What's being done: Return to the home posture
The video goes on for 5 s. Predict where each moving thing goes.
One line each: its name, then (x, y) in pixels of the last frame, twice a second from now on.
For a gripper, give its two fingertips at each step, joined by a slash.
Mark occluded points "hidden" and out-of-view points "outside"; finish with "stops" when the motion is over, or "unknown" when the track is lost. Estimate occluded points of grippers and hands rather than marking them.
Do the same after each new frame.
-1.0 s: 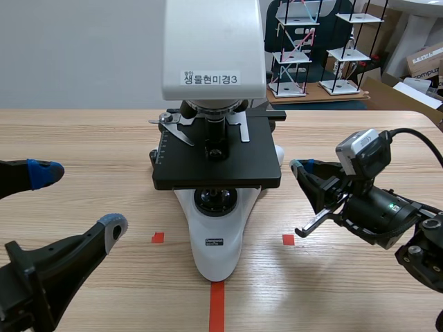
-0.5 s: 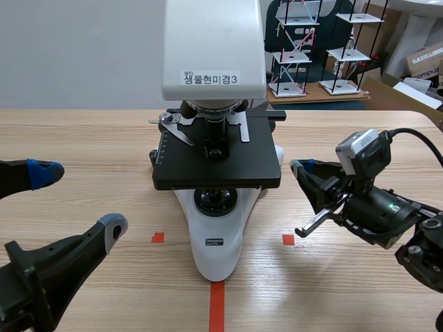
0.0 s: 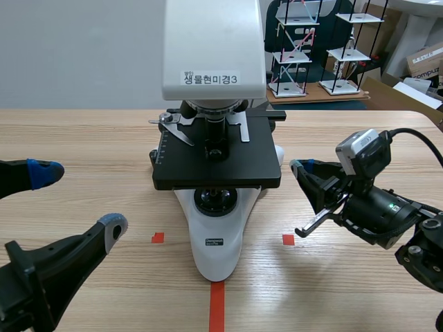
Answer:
robot's right gripper: (302, 161)/(302, 161) (302, 161)/(302, 161) (302, 161)/(302, 161) (302, 161)/(302, 161) (300, 227)/(332, 201) (345, 250)/(390, 197) (354, 261)/(399, 194) (354, 261)/(399, 194) (354, 262)/(399, 195) stops

